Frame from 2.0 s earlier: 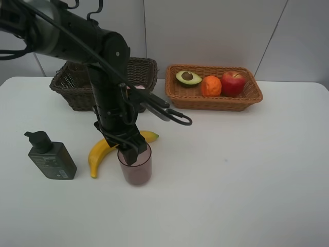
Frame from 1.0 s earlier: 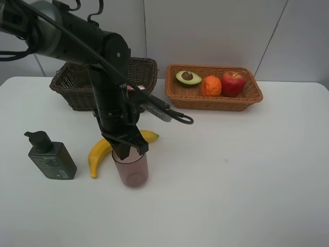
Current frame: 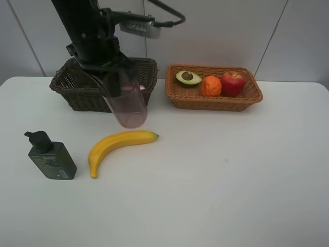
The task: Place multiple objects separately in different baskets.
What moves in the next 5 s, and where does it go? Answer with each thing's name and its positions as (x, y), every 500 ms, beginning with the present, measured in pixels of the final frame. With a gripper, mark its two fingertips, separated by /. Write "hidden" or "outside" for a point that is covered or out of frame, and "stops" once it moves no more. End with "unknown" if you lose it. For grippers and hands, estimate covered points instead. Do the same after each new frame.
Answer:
translucent pink cup: (126, 104) (110, 61) (97, 46) (97, 55) (96, 64) (96, 72) (96, 74) (97, 75) (102, 76) stops
black robot gripper: (115, 97)/(112, 95) (99, 57)/(96, 55) (88, 41)/(85, 39) (88, 49)/(86, 48) (89, 58)/(86, 56) (89, 67)/(86, 65) (89, 68)/(86, 66) (91, 70)/(86, 66) (98, 73)/(87, 65) (98, 71)/(87, 64) (97, 68)/(86, 62)

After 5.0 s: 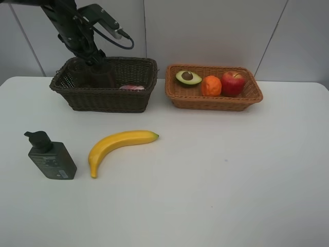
yellow banana: (117, 145) (117, 145) (117, 145) (117, 145) (117, 145) (117, 145) (117, 145) (117, 145) (117, 145) (119, 146) (124, 142)
black robot gripper: (97, 68)/(86, 62) (88, 60)/(78, 54) (92, 63)/(83, 57) (110, 72)/(102, 66) (132, 107)/(127, 97) (138, 129)/(133, 118) (136, 142)/(131, 128) (134, 153)/(129, 137) (134, 154)/(130, 138) (135, 151)/(131, 139) (139, 146)/(134, 135)

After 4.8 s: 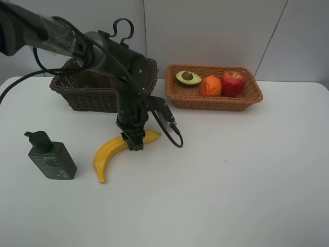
yellow banana: (120, 147) (128, 138) (136, 129) (145, 115) (163, 83) (181, 51) (191, 42) (190, 49) (190, 56) (190, 59) (188, 62)
black robot gripper: (136, 150)/(131, 139) (143, 141)/(138, 130) (150, 132)/(144, 121) (159, 118)/(153, 107) (176, 83)/(169, 75) (193, 49)/(186, 43) (203, 45)/(195, 39) (202, 56)/(193, 48) (200, 66)/(192, 57) (200, 69)/(192, 60) (199, 71)/(190, 62)

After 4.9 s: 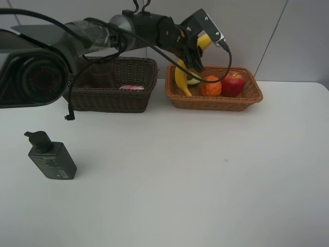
yellow banana: (189, 60) (184, 70) stops
black robot gripper: (199, 71)/(191, 62) (199, 71)/(187, 61) (198, 70)/(186, 61) (197, 68)/(185, 61) (192, 61)/(180, 56) (169, 54)/(162, 48) (141, 49)/(135, 43) (101, 69)/(96, 62) (63, 102)/(55, 96) (34, 132)/(26, 127) (29, 148)/(28, 141)

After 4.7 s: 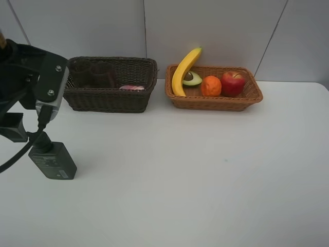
black pump bottle: (52, 157) (52, 157) (52, 157) (52, 157) (52, 157) (51, 159) (50, 160) (49, 161) (48, 137) (68, 103) (98, 63)
black robot gripper: (25, 142)/(18, 136) (31, 152)/(33, 143) (43, 160)/(50, 148) (46, 165)/(56, 151) (46, 167)/(57, 153) (45, 166)/(55, 153) (45, 165)/(54, 153) (44, 164)/(52, 153) (44, 139)/(52, 129) (63, 103)/(71, 95) (94, 64)/(101, 57)

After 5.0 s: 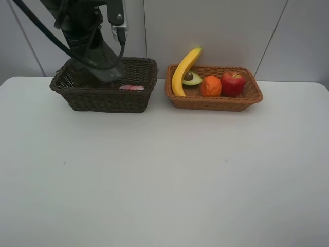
black pump bottle: (100, 60) (122, 56) (130, 70) (130, 74) (128, 80) (127, 82) stops
black robot gripper: (96, 61)/(103, 54) (117, 59)/(123, 51) (124, 74)/(129, 65) (125, 77)/(130, 69) (124, 84)/(131, 70) (124, 86)/(132, 70) (123, 84)/(132, 69) (121, 71)/(129, 61) (107, 62)/(113, 55) (69, 68)/(74, 62) outside

